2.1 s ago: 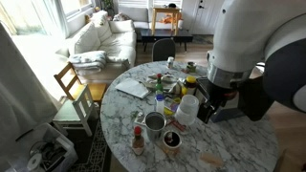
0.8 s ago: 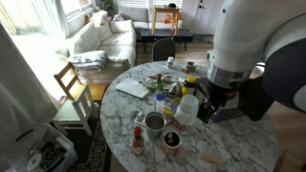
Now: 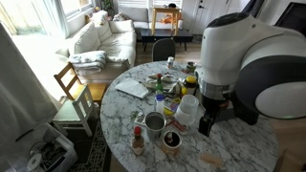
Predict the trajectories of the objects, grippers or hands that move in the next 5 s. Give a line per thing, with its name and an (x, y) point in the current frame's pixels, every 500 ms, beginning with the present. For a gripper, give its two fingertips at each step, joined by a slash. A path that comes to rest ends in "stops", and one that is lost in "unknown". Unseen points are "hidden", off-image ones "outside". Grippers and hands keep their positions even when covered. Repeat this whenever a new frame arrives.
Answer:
wooden block: (211, 158) (211, 158) (211, 158) (211, 158) (211, 158) (211, 158) (211, 158) (212, 158) (212, 157) (214, 153) (215, 150)
gripper: (216, 115)/(206, 133) (212, 130)/(207, 149) (210, 131)/(205, 149) (209, 137)/(205, 155) (209, 139)/(206, 158) (208, 144)/(206, 159) (207, 143)/(206, 161) (207, 148)/(206, 159) (205, 150)/(205, 156) (206, 150)/(205, 156) (209, 145)/(209, 151)

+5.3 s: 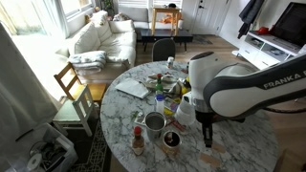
wooden block: (217, 147) (206, 139) (202, 137) (196, 137) (191, 140) (190, 140) (189, 140) (188, 139) (186, 139) (184, 138) (182, 138)
gripper: (208, 140)/(209, 146) (198, 131)/(197, 136) (197, 129)/(196, 135) (188, 129)/(188, 134) (185, 133)/(186, 139) (183, 134)/(185, 139) (182, 133)/(184, 139) (182, 133)/(184, 138) (181, 134)/(184, 139) (180, 133)/(183, 138) (178, 131)/(180, 137)

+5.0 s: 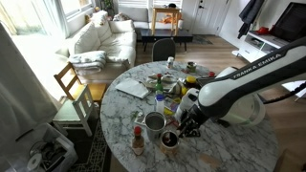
wooden block: (182, 138) (180, 139) (179, 141) (179, 142) (179, 142) (178, 143) (176, 143) (176, 143) (177, 143) (178, 143) (179, 143)
mug with dark interior: (169, 143) (168, 143) (166, 144) (165, 145) (165, 145) (164, 145) stops
gripper: (178, 131)/(180, 137) (178, 134)/(181, 139) (177, 135)/(180, 140) (177, 140)/(180, 146) (177, 139)/(180, 145) (176, 139)/(179, 145) (174, 140)/(178, 146) (174, 140)/(177, 145) (175, 140)/(179, 145) (177, 139)/(181, 144) (179, 138)/(183, 143)

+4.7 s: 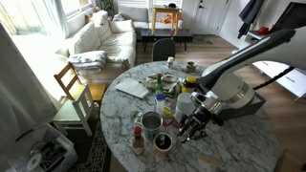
gripper: (179, 139)/(183, 143) (179, 139)/(183, 144) (179, 139)/(187, 148) (180, 132)/(193, 147) (185, 126)/(197, 141) (201, 128)/(214, 144) (201, 128)/(213, 144) (203, 134)/(215, 150) (201, 136)/(210, 154) (201, 139)/(209, 158) (202, 143)/(210, 162)

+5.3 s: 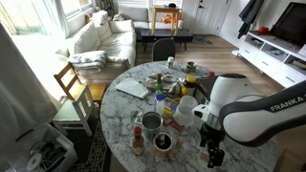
wooden block: (210, 160) (209, 157) (209, 154) (208, 151) (206, 150) (204, 144) (204, 140) (202, 140) (196, 140) (190, 140) (189, 140)
gripper: (202, 147)/(210, 166) (203, 153)/(207, 163) (204, 152)/(207, 158) (202, 148)/(206, 154) (202, 147)/(207, 153) (200, 141)/(206, 146) (200, 138)/(206, 143) (199, 138)/(205, 143) (192, 138)/(198, 142) (186, 139)/(191, 144) (186, 139)/(191, 144)

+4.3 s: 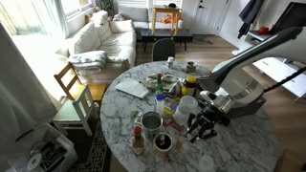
wooden block: (190, 140) (189, 140) (190, 140) (191, 139) (190, 140) (188, 140) (188, 140) (184, 137) (180, 135) stops
gripper: (187, 138)/(192, 143) (186, 139)/(191, 144) (186, 139)/(191, 144) (189, 138)/(193, 143) (187, 139)/(192, 144) (186, 140)/(191, 144) (185, 140)/(190, 144) (181, 134)/(185, 139) (177, 133)/(180, 137) stops

